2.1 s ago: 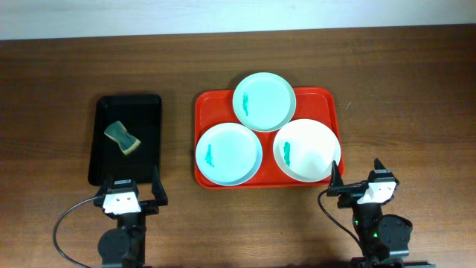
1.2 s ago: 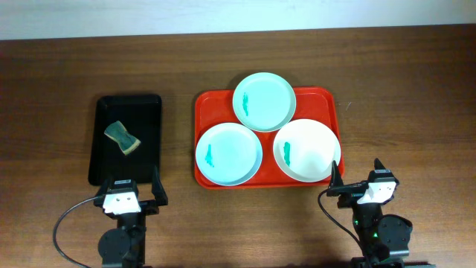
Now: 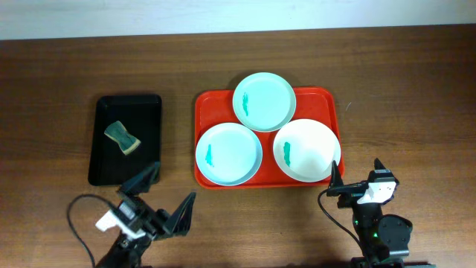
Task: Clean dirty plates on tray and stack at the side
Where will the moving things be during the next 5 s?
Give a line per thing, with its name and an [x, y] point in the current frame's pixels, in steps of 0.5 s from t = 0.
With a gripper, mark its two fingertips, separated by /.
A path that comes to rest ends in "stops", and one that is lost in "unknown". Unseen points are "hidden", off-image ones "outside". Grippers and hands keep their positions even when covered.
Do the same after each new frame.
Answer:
green and yellow sponge: [122, 138] [122, 138] [122, 138] [122, 138] [122, 138] [123, 138] [124, 138] [127, 141] [126, 140] [119, 133] [116, 122]
robot's left gripper: [157, 162]/[191, 189] [108, 126]/[152, 123] [88, 134]/[120, 110] [105, 139]/[132, 117] [115, 136]/[131, 122] [110, 140]/[132, 122] [129, 139]/[129, 139] [125, 152]/[140, 140] [117, 151]/[143, 130] [126, 142]/[126, 142] [97, 110]/[97, 110]

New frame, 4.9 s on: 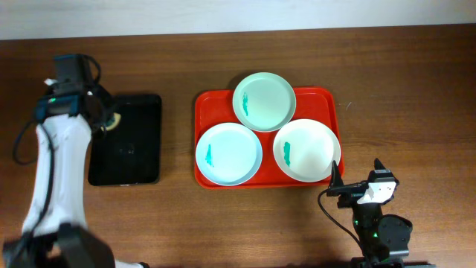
green and yellow sponge: [106, 119] [153, 132] [199, 145] [235, 155] [230, 156] stops
robot's left gripper: [103, 114]/[103, 114] [126, 147]/[126, 147] [169, 119]/[169, 119] [236, 149]/[236, 149] [213, 155]/[240, 152] [144, 140]/[181, 125] stops
robot's right gripper: [335, 162]/[374, 160] [335, 162]/[374, 160] [335, 162]/[373, 160] [335, 162]/[374, 160] [335, 162]/[373, 160] [335, 158]/[374, 155] [340, 210]/[367, 166] [341, 141]/[382, 135] [279, 146]/[309, 147] [252, 146]/[270, 144] [255, 144]/[268, 142]

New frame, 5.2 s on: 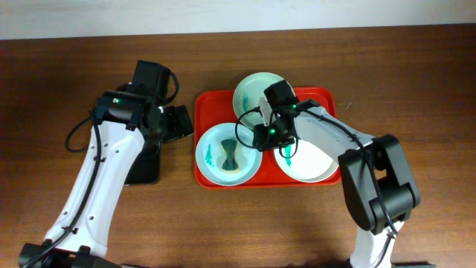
green and yellow sponge: [230, 156] [230, 156] [230, 156] [231, 156] [232, 157] [226, 157] [224, 152] [226, 145] [222, 149] [222, 153] [216, 153]
robot's left gripper: [147, 141]/[185, 127] [177, 143]/[198, 138] [200, 152]/[217, 150] [213, 158]/[232, 158] [224, 158]/[239, 159] [230, 157]/[231, 158] [206, 150]/[206, 150] [233, 140]/[233, 140] [210, 145]/[210, 145] [209, 143]/[209, 143] [208, 158]/[208, 158]

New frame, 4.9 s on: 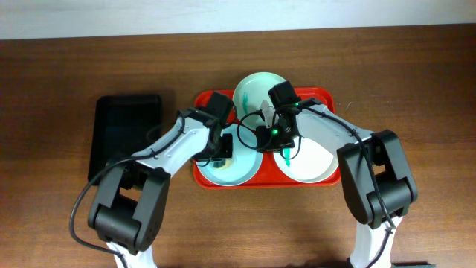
green and yellow sponge: [222, 156] [199, 145] [137, 133] [115, 130] stops
light blue plate: [229, 154] [233, 153] [232, 137] [239, 105] [242, 115] [303, 92] [363, 102] [384, 108] [380, 109] stops
robot's left gripper: [219, 157]/[219, 157] [193, 141]/[193, 141] [131, 120]/[131, 120] [109, 125]/[109, 125] stops
robot's right gripper: [260, 150]/[260, 150] [262, 149]/[263, 149] [260, 120]/[260, 120] [250, 90]/[250, 90] [252, 97]/[252, 96] [335, 93]/[335, 93] [411, 119]/[411, 119] [398, 122]/[404, 128] [353, 81]/[369, 88] [286, 93]/[308, 87] [288, 99]/[288, 99]

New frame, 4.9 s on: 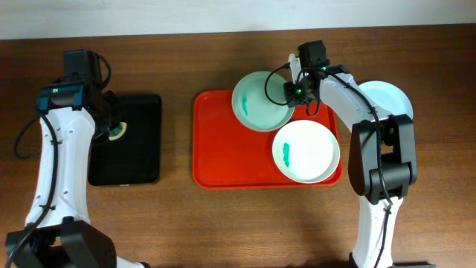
green and yellow sponge: [115, 129] [118, 127] [124, 126] [147, 124] [197, 133] [238, 139] [220, 137] [228, 131] [225, 138] [209, 130] [220, 127]
pale green plate: [263, 101] [242, 135] [239, 137] [238, 138] [237, 138] [237, 138] [234, 138] [233, 138] [232, 133] stops
robot's left gripper: [110, 123]/[110, 123] [113, 122]/[113, 122] [116, 121]/[116, 121] [149, 114]/[149, 114] [210, 124]/[210, 124] [238, 136]/[238, 136] [206, 134]/[206, 134] [229, 128]/[229, 128] [227, 133]/[227, 133] [200, 126]/[200, 126] [224, 123]/[224, 123]
robot's right gripper: [292, 97]/[292, 97] [268, 123]/[271, 122] [260, 124]/[266, 121] [267, 134]/[268, 134] [266, 138]/[268, 138] [265, 135]/[266, 135] stops

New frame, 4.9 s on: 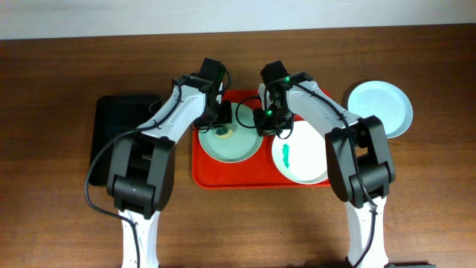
green and yellow sponge: [223, 128] [209, 125] [155, 120] [126, 119] [120, 120] stops
pale green plate: [231, 132] [228, 130] [245, 119] [251, 98] hidden [329, 86] [382, 93] [381, 104] [381, 108] stops
robot's left gripper: [223, 124]/[223, 124] [205, 121]/[205, 121] [156, 103]/[156, 103] [115, 114]/[115, 114] stops
robot's right gripper: [261, 135]/[263, 135] [260, 133]/[260, 133] [274, 120]/[274, 120] [266, 82]/[266, 82] [262, 70]/[262, 70] [324, 89]/[324, 89] [409, 110]/[409, 110] [411, 119]/[417, 124] [391, 103]/[409, 116] [310, 124]/[333, 115] [312, 145]/[331, 139]

